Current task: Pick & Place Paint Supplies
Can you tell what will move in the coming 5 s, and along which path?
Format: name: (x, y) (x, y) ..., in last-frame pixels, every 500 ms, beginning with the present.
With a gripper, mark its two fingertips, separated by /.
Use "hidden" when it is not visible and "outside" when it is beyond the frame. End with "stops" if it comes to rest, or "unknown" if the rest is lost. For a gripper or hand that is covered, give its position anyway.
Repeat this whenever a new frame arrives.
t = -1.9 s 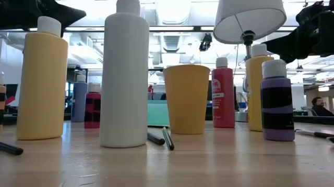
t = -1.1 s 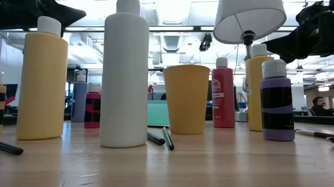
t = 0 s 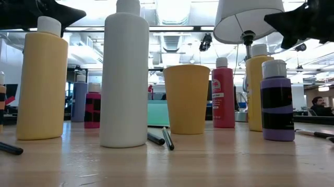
green paint bottle: hidden hidden hidden hidden hidden hidden hidden hidden hidden (247, 63) (233, 53)
robot's right gripper: (264, 19)/(264, 19) (264, 27)/(263, 28) (267, 31)/(267, 34) (279, 50)/(282, 56) (276, 60)/(281, 68) (270, 70)/(277, 75) (268, 72)/(274, 76) (267, 74)/(271, 76) (263, 67)/(266, 69) (251, 44)/(253, 47) (235, 27)/(237, 29)

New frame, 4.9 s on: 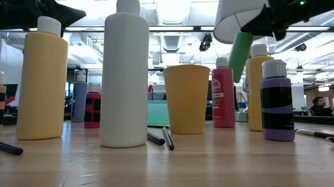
green paint bottle: (239, 54) (210, 47) (188, 63) hidden hidden hidden hidden hidden hidden hidden hidden
robot's right gripper: (241, 29)/(242, 32) (214, 23)/(216, 25) (188, 41)/(192, 42) (174, 61)/(178, 61) (180, 74)/(184, 75) (185, 80)/(189, 81) (185, 81)/(189, 82) (183, 83)/(188, 84) (182, 83)/(188, 83) (181, 83)/(191, 83) (180, 73)/(189, 73)

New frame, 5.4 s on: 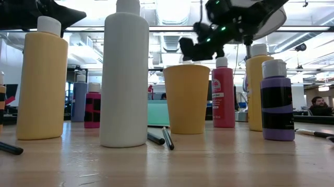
red paint bottle: (223, 94) (223, 94) (223, 94) (223, 94) (223, 94) (223, 94) (223, 94) (219, 81) (213, 66) (205, 53) (192, 52)
robot's right gripper: (183, 58)/(191, 59) (212, 33)/(216, 37) (237, 53)/(240, 56) (234, 51)/(234, 55) (227, 50)/(226, 57) (219, 60)/(219, 68) (217, 64)/(218, 68) (217, 62)/(217, 65) (211, 38)/(211, 41) (206, 26)/(206, 30) (194, 24)/(195, 28)

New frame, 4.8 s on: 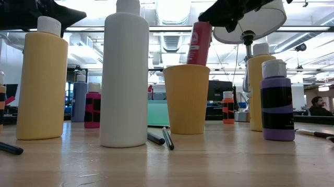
red paint bottle: (198, 46) (184, 60) (174, 72) (164, 85) hidden hidden hidden hidden hidden hidden hidden
robot's right gripper: (199, 19)/(200, 23) (181, 35)/(183, 37) (163, 47)/(166, 49) (163, 60)/(166, 62) (168, 76)/(171, 77) (171, 79)/(175, 80) (172, 80)/(176, 81) (173, 81)/(177, 82) (171, 81)/(177, 82) (172, 73)/(178, 75) (175, 70)/(179, 71)

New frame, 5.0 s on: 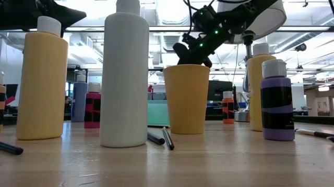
robot's right gripper: (175, 70)/(179, 71) (193, 59)/(195, 60) (221, 68)/(223, 69) (227, 79)/(230, 81) (224, 88)/(228, 90) (225, 87)/(230, 89) (246, 76)/(247, 79) (269, 60)/(268, 61) (286, 55)/(285, 56) (285, 55)/(284, 56) (279, 44)/(271, 55)

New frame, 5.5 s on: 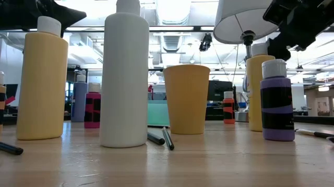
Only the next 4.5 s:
yellow paint bottle: (261, 89) (261, 89) (263, 88) (262, 88) (261, 88) (241, 72) (220, 55) (195, 49) (178, 62) hidden
robot's right gripper: (270, 48)/(258, 61) (263, 44)/(250, 58) (256, 52)/(248, 61) (254, 53)/(249, 58) (251, 54)/(247, 59) (240, 43)/(237, 48) (222, 27)/(221, 31) (195, 24)/(196, 28) (171, 58)/(174, 60) (172, 74)/(175, 75)

